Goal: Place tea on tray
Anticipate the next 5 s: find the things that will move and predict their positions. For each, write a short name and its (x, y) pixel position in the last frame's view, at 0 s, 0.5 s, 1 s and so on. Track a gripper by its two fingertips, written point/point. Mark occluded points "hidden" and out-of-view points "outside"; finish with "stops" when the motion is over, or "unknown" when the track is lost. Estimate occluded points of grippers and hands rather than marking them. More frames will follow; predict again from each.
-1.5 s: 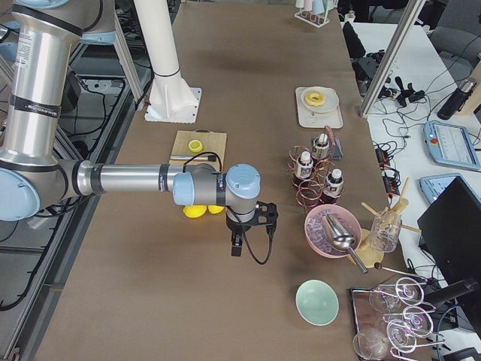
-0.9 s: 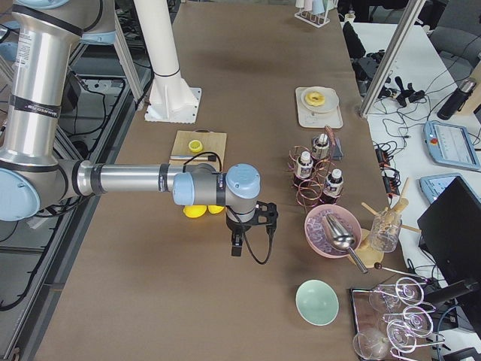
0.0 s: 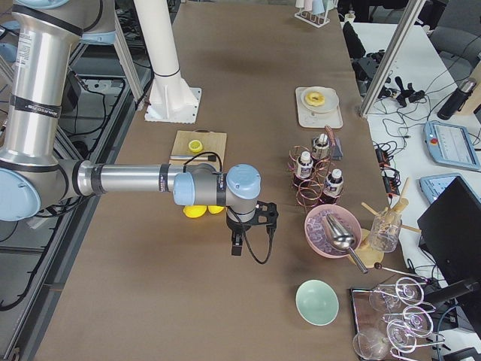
robot's right gripper: (239, 226)/(236, 251) (238, 226)/(236, 251) (240, 225)/(238, 250) (254, 215)/(255, 239) (274, 191)/(277, 214) (293, 157)/(294, 177) (301, 145)/(302, 164) (308, 147)/(309, 164) (308, 151)/(309, 164) (307, 153)/(308, 163) (306, 153)/(306, 160)

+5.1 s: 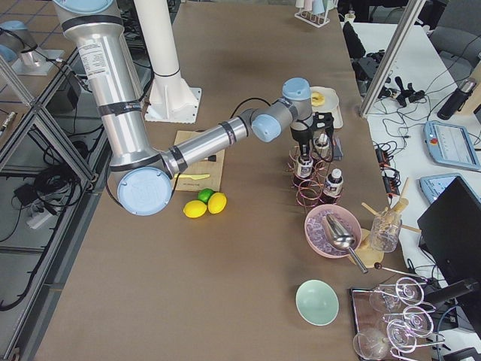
dark tea bottle with white cap: (303, 169) (305, 161) (306, 151) (292, 122) (279, 98) (267, 91) (256, 86) stops
robot's left gripper: outside outside outside outside outside outside/(280, 0) outside/(280, 1) outside/(280, 2) outside/(281, 2) outside/(284, 1) (290, 15)/(285, 18)
robot's right gripper: (306, 153)/(306, 160) (308, 150)/(309, 157) (313, 128)/(313, 135) (303, 100)/(303, 107) (283, 72)/(281, 77) (265, 63)/(262, 67) (260, 69)/(257, 73) (260, 71)/(258, 75) (261, 72)/(258, 77) (269, 64)/(262, 76) (275, 91)/(270, 104)

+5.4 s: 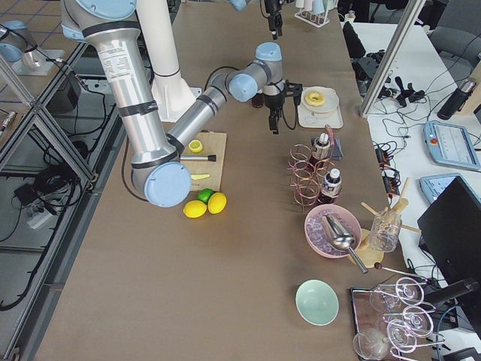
dark tea bottle with white cap: (258, 89) (258, 89) (258, 89) (258, 89) (258, 89) (258, 89) (258, 89) (258, 89) (258, 89) (270, 91) (283, 92)
robot's left gripper: (281, 36)/(276, 39) (265, 49)/(261, 56) (257, 61)/(254, 71) (257, 64)/(255, 74) (260, 65)/(257, 75) (264, 69)/(262, 77) (265, 68)/(264, 76) (264, 69)/(263, 76) (264, 70)/(263, 75) (268, 66)/(267, 69) (285, 63)/(285, 67)
robot's right gripper: (279, 118)/(276, 133) (271, 156)/(271, 175) (265, 181)/(267, 203) stops

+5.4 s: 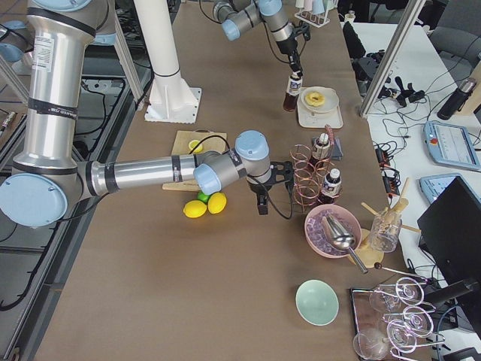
dark tea bottle with white cap: (292, 92) (315, 96) (318, 100) (320, 104) stops
robot's left gripper: (302, 71)/(302, 75) (325, 74)/(325, 79) (332, 84)/(332, 89) (332, 85)/(332, 90) (330, 88)/(330, 92) (332, 81)/(331, 90) (335, 56)/(334, 66) (319, 24)/(315, 32) outside/(299, 5) outside/(272, 3) outside/(261, 4)
robot's right gripper: (264, 188)/(265, 211) (262, 193)/(261, 217) (262, 195)/(261, 219) (261, 196)/(260, 219) (260, 197)/(259, 220) (259, 197)/(259, 220) (258, 199)/(257, 222) (248, 217)/(245, 242) (238, 240)/(240, 266) (233, 243)/(234, 270) (232, 243)/(231, 270)

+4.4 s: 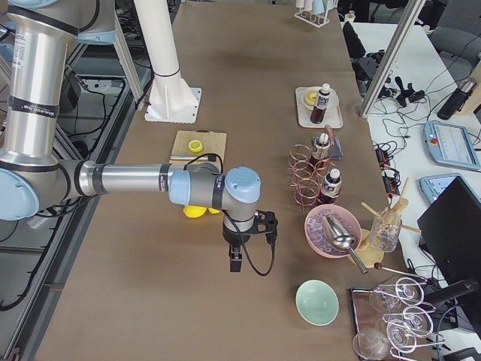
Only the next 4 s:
robot's left gripper: outside/(274, 3) outside/(261, 4) outside outside stops

